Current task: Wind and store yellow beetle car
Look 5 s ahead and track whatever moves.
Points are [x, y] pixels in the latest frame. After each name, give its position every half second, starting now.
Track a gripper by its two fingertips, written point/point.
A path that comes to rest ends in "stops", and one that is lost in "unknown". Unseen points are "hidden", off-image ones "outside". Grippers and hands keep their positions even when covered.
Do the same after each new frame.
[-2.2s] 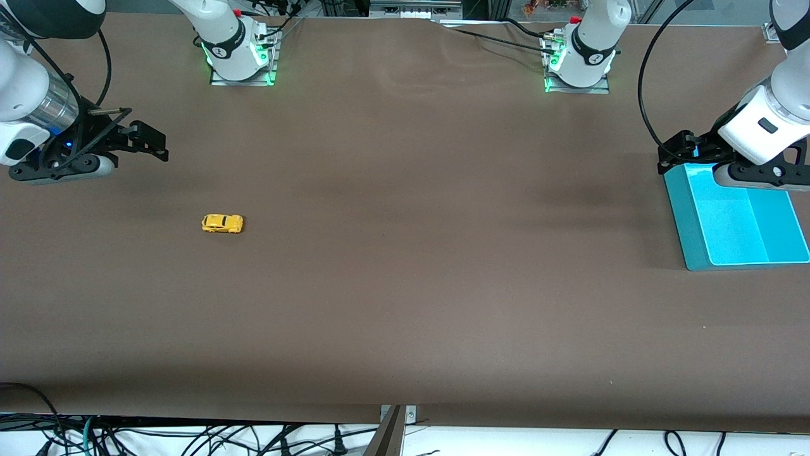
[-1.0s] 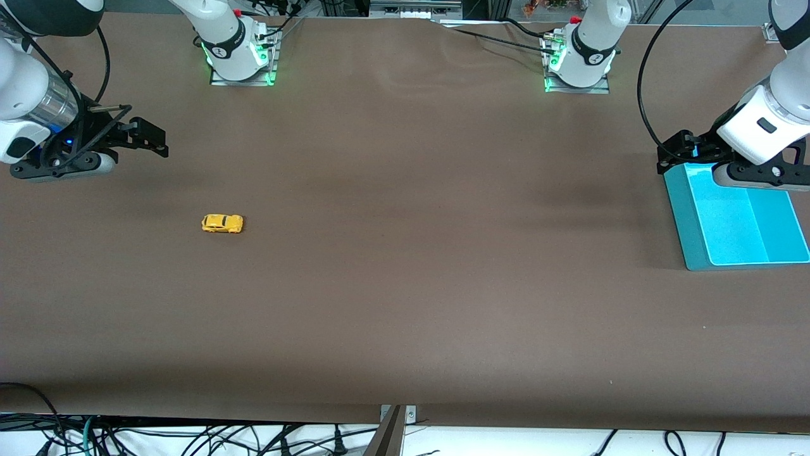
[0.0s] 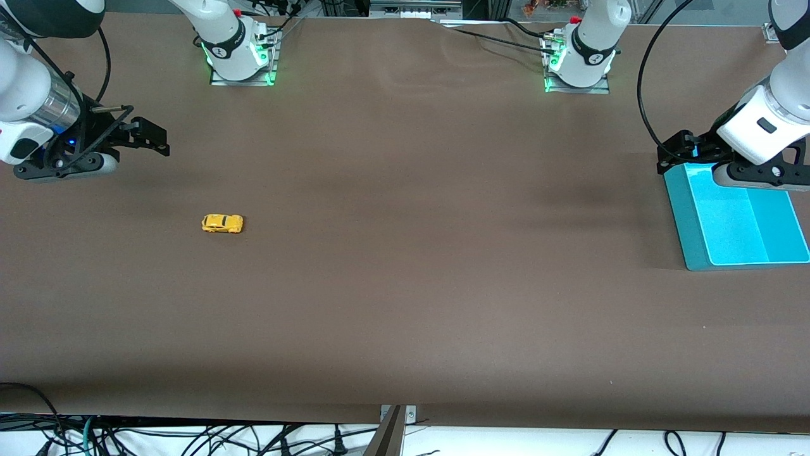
yellow toy beetle car: [223, 223] [223, 223] [223, 223] [223, 223] [223, 223] [225, 223] [230, 224] [235, 224] [214, 224] [193, 224] [177, 223]
robot's right gripper: [119, 157]/[165, 151] [135, 167]/[177, 155] [181, 209]/[208, 182] [203, 228]/[215, 197] [207, 236]/[215, 205] [212, 230]/[216, 215] [225, 230]/[227, 216] [226, 230]/[227, 216] [207, 232]/[208, 218] [176, 231]/[177, 218] [166, 230]/[168, 216]

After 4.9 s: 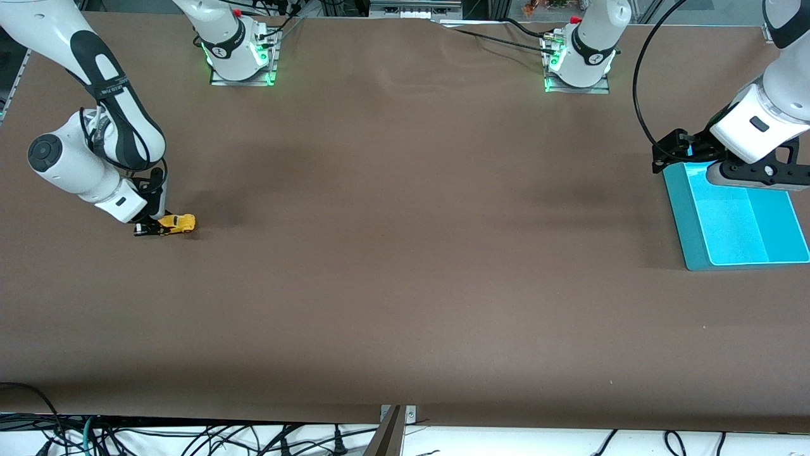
yellow toy beetle car: [176, 224] [193, 220] [260, 210] [356, 194] [445, 178] [469, 174] [489, 171] stops
robot's left gripper: [656, 168]/[706, 173] [655, 169]/[705, 173] [650, 169]/[700, 175] [650, 169]/[700, 175] [649, 169]/[699, 175] [633, 171]/[681, 178] [596, 151]/[641, 163] [558, 151]/[591, 176] [498, 152]/[521, 178] [496, 163]/[511, 190] [486, 159]/[499, 187]
robot's right gripper: [165, 230]/[167, 216] [177, 237]/[179, 213] [166, 252]/[167, 217] [107, 234]/[126, 194] [60, 187]/[102, 161] [55, 161]/[103, 149] [69, 150]/[117, 143] stops

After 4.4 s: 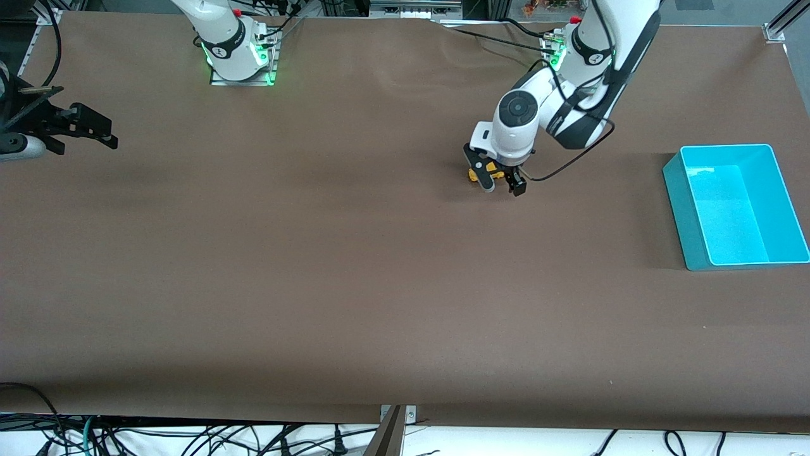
yellow toy beetle car: [489, 171] [489, 171] [489, 171] [489, 170] [489, 168] [501, 159] [570, 161] [665, 185] hidden [737, 222] [729, 221]
robot's left gripper: [498, 162]/[513, 190] [487, 159]/[499, 187] [483, 156]/[495, 183] [479, 152]/[490, 179] [480, 157]/[489, 176] [495, 152]/[502, 166] [551, 150]/[560, 167] [668, 172]/[674, 191] [746, 200]/[750, 219] [735, 215]/[737, 231] [730, 212]/[733, 235]

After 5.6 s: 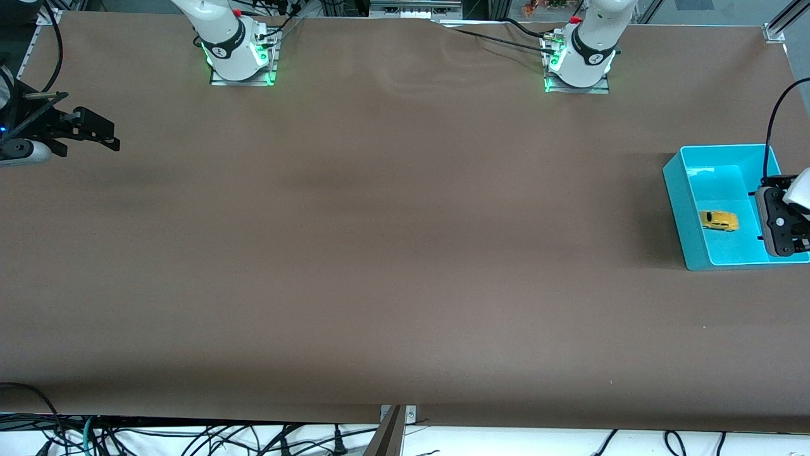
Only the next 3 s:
robot's left gripper: [754, 196]/[762, 236] [721, 192]/[738, 234] [677, 182]/[716, 213] [669, 192]/[718, 199] [660, 181]/[709, 180] [661, 179]/[710, 180] [667, 165]/[715, 167]

